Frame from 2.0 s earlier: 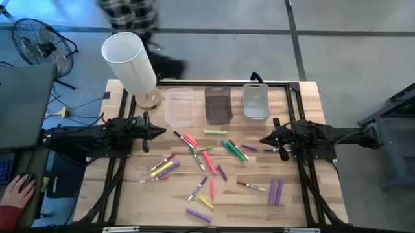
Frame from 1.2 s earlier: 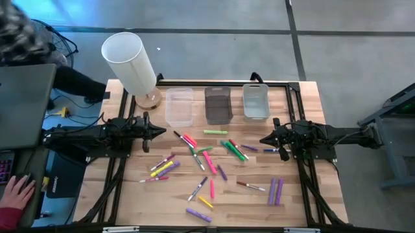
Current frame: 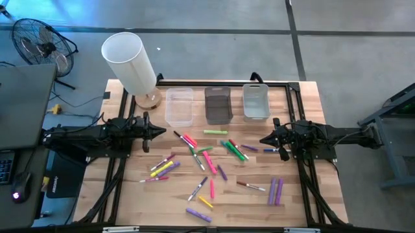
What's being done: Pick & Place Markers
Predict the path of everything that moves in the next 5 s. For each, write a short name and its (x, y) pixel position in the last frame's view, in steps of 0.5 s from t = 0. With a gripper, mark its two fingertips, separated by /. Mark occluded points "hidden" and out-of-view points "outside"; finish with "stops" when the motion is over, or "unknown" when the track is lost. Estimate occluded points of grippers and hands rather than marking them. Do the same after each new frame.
robot's left gripper: (166, 131)/(166, 131) (166, 131)/(166, 131) (166, 131)/(166, 131) (166, 131)/(166, 131) (166, 130)/(166, 130) (174, 135)/(174, 135) (162, 152)/(162, 152) (170, 158)/(170, 158) (172, 155)/(172, 155) stops

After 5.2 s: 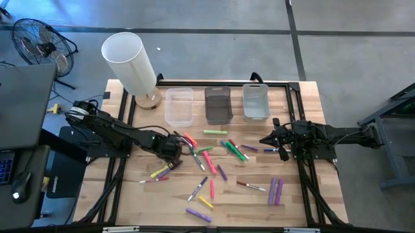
white marker with maroon cap: hidden (170, 161) (171, 160) (171, 160) (171, 161) (171, 161) (171, 161) (172, 156) (176, 148) hidden (184, 106)
robot's left gripper: (171, 154)/(173, 156) (168, 153)/(170, 157) (158, 156)/(160, 160) (161, 155)/(162, 159) (162, 157)/(163, 161) (162, 158)/(163, 162) (164, 157)/(165, 161) (164, 158)/(165, 159) (170, 151)/(170, 151) (180, 123)/(180, 124) (183, 109)/(184, 110)

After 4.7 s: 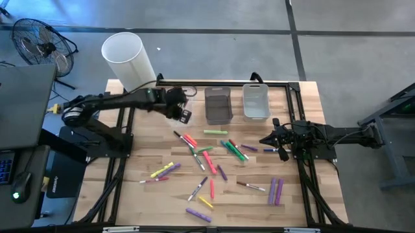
robot's left gripper: (180, 115)/(180, 115) (182, 107)/(184, 107) (194, 107)/(195, 107) (204, 131)/(204, 131) (210, 152)/(210, 152) (210, 163)/(210, 163) (193, 167)/(193, 167) (176, 154)/(176, 154) (170, 149)/(170, 149) stops
robot's right gripper: (259, 142)/(259, 142) (259, 142)/(259, 142) (259, 142)/(259, 142) (259, 141)/(259, 141) (259, 138)/(259, 138) (259, 138)/(259, 138) (256, 132)/(256, 132) (251, 137)/(251, 136) (249, 150)/(250, 145) (249, 150)/(249, 148) (244, 141)/(245, 140)

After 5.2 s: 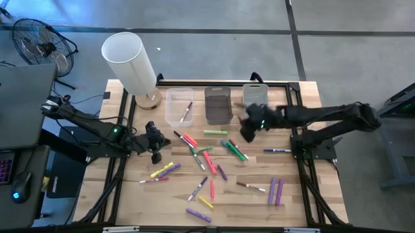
robot's left gripper: (171, 141)/(171, 142) (175, 132)/(178, 138) (170, 130)/(173, 136) (161, 140)/(164, 146) (159, 151)/(161, 157) (166, 159)/(169, 165) (168, 160)/(171, 165) (169, 156)/(172, 162) (158, 169)/(160, 173) (154, 169)/(157, 173) (154, 164)/(156, 168)
robot's right gripper: (240, 122)/(241, 121) (251, 100)/(252, 99) (253, 106)/(255, 105) (259, 105)/(261, 104) (253, 123)/(253, 123) (242, 150)/(242, 150) (236, 168)/(236, 168) stops

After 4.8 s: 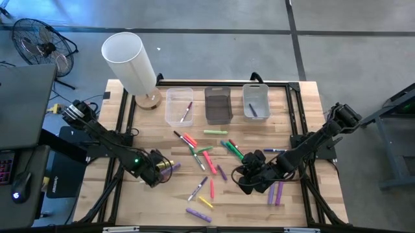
yellow highlighter: (162, 168) (161, 163) (166, 157) (171, 151) (194, 126) (224, 99) hidden hidden (226, 110) stops
white marker with red cap: (239, 150) (239, 150) (239, 149) (239, 149) (239, 142) (238, 134) (238, 134) (238, 133) (238, 133) (238, 133) hidden
robot's left gripper: (154, 165)/(157, 169) (154, 162)/(157, 166) (157, 157)/(159, 161) (162, 150)/(163, 152) (192, 122)/(194, 124) (222, 102)/(225, 104) (222, 108)/(226, 111) (211, 144)/(211, 144) (194, 160)/(194, 160) (178, 154)/(178, 154) (179, 152)/(179, 152)
robot's right gripper: (237, 171)/(237, 171) (236, 169)/(236, 169) (233, 159)/(233, 159) (240, 158)/(240, 158) (247, 157)/(247, 157) (253, 155)/(253, 155) (257, 158)/(257, 158) (255, 156)/(255, 156) (251, 148)/(251, 148) (244, 138)/(244, 136) (239, 135)/(238, 131)

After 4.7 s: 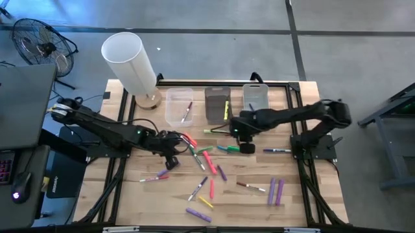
white marker with red cap: (238, 133) hidden hidden hidden (229, 135) (222, 135) (210, 135) (208, 134) (204, 126) (196, 116) hidden
robot's left gripper: (179, 153)/(179, 153) (180, 152)/(180, 152) (181, 152)/(181, 152) (182, 152)/(182, 152) (191, 151)/(192, 153) (204, 130)/(206, 139) (213, 133)/(214, 142) (213, 137)/(213, 138) (211, 132)/(211, 133) (196, 120)/(197, 121) (186, 109)/(187, 109)
robot's right gripper: (240, 137)/(240, 134) (238, 134)/(238, 131) (238, 135)/(237, 132) (237, 138)/(237, 137) (235, 144)/(235, 143) (216, 129)/(216, 128) (207, 135)/(207, 134) (207, 135)/(207, 134) (218, 127)/(218, 120) (245, 128)/(248, 121) (245, 123)/(248, 119)

